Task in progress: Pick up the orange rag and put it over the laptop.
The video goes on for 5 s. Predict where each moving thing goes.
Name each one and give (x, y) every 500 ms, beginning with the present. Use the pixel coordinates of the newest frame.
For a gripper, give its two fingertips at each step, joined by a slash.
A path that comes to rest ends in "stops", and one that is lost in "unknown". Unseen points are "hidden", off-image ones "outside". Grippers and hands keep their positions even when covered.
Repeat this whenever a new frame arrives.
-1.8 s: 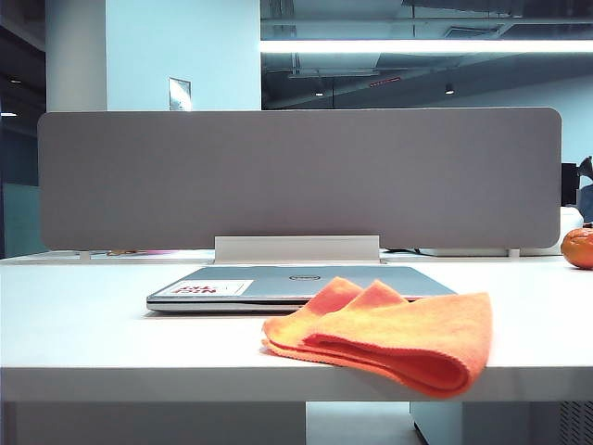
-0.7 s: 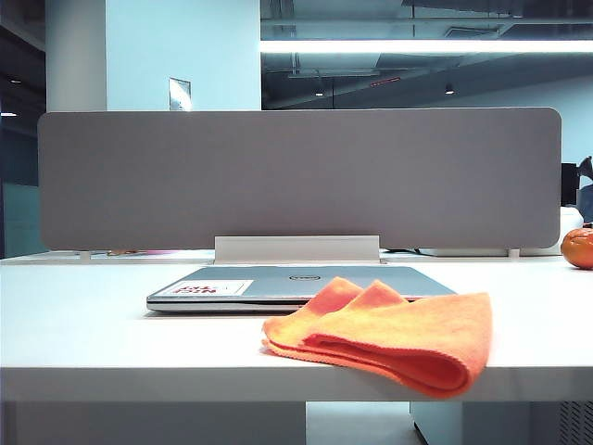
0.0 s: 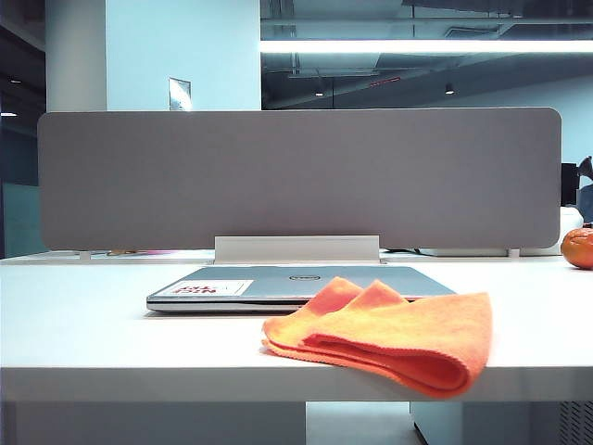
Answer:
robot's left gripper: outside outside outside outside (14, 98)/(16, 96) (124, 140)/(125, 138) (217, 222)/(219, 220) (298, 239)/(300, 238) (303, 280)/(333, 268) (307, 309)/(351, 296) (324, 324)/(369, 313)

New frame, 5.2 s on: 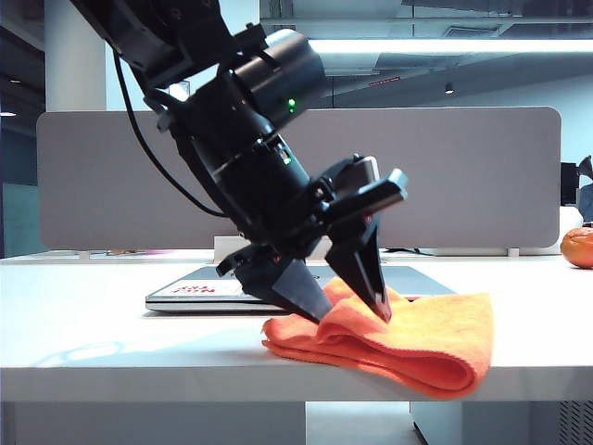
orange rag: (390, 337) (398, 333) (392, 277) (379, 195) (316, 173) (287, 223) (274, 242) (269, 248) (280, 265) (285, 272) (285, 272)
robot's left gripper: (337, 328)/(384, 318) (358, 334)/(359, 334) (401, 174)/(404, 173) (358, 74)/(361, 73) (295, 78)/(297, 77) (270, 144)/(272, 143) (245, 193)/(247, 194) (212, 210)/(244, 213) (172, 226)/(205, 233) (182, 193)/(184, 193) (158, 74)/(160, 74)

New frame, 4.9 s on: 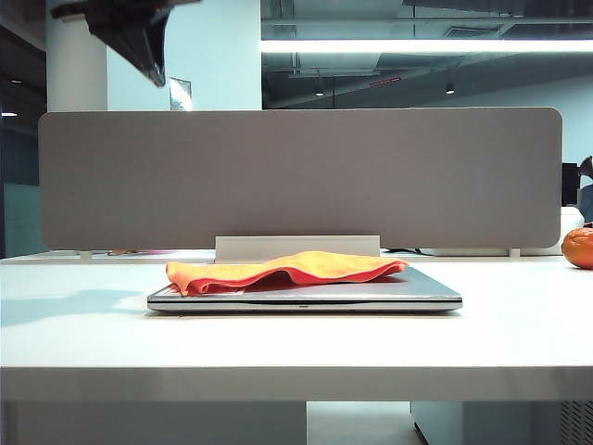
robot's left gripper: (161, 85)/(163, 85) (132, 67)/(134, 67) (56, 68)/(58, 67) outside outside outside outside outside outside stops

